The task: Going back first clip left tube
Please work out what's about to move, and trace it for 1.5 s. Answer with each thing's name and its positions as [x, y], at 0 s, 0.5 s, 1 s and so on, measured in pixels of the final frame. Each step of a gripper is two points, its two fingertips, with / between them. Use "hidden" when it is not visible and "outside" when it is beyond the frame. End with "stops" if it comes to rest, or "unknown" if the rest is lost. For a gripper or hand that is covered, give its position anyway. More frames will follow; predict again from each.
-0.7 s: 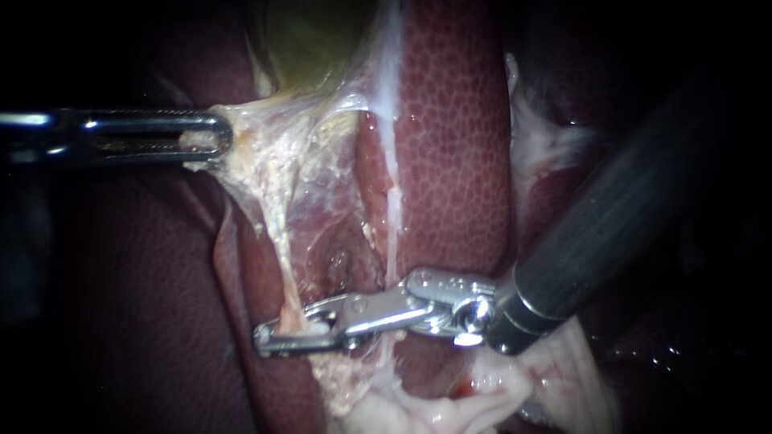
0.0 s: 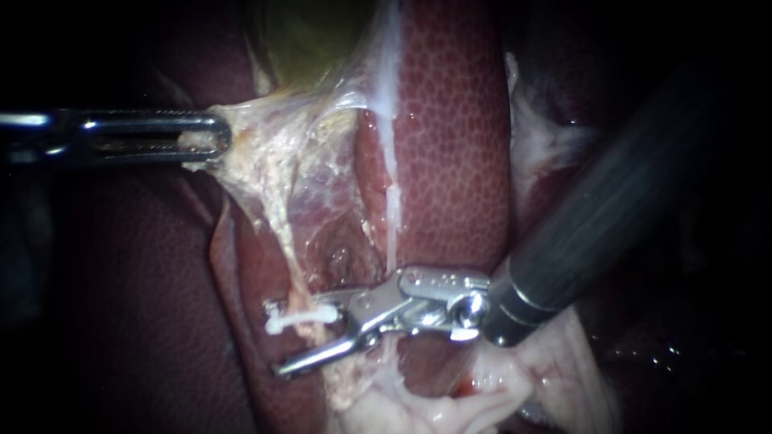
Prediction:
white surgical clip: [302, 318] [304, 322] [309, 324] [336, 326]
gallbladder neck and duct: [277, 169] [277, 169] [283, 173] [322, 190]
left gripper: [230, 130]/[228, 142] [229, 130]/[227, 142] [236, 132]/[234, 144] [296, 154]/[293, 166]
right gripper: [265, 306]/[276, 370] [333, 271]/[349, 335] [422, 229]/[434, 299] [445, 219]/[459, 292]

